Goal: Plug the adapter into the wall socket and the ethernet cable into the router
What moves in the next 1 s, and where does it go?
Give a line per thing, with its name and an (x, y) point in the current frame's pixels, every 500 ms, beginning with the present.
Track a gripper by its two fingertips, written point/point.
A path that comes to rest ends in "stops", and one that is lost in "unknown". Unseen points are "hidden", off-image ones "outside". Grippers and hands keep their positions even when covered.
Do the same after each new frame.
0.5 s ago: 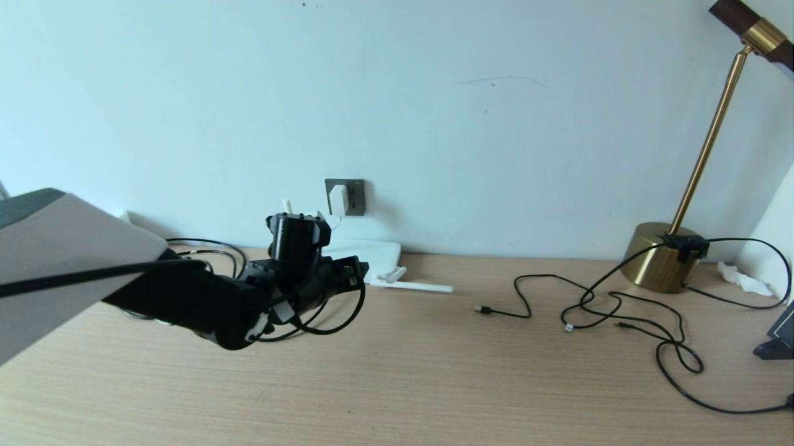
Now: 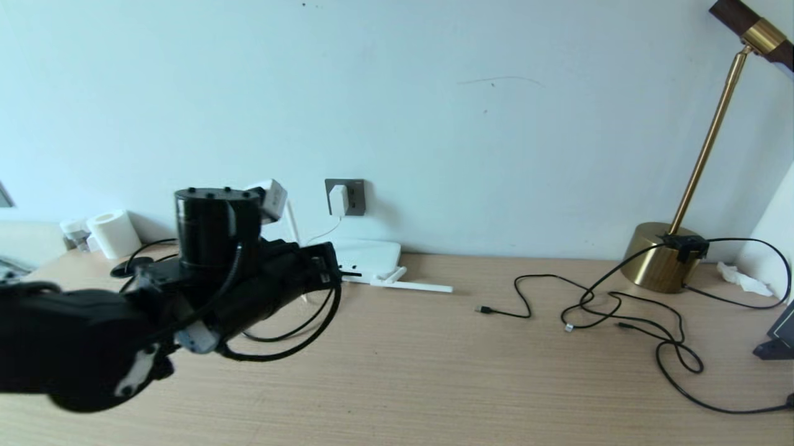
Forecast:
robot's left gripper: (326, 249)/(328, 249) (148, 264)/(151, 264) outside

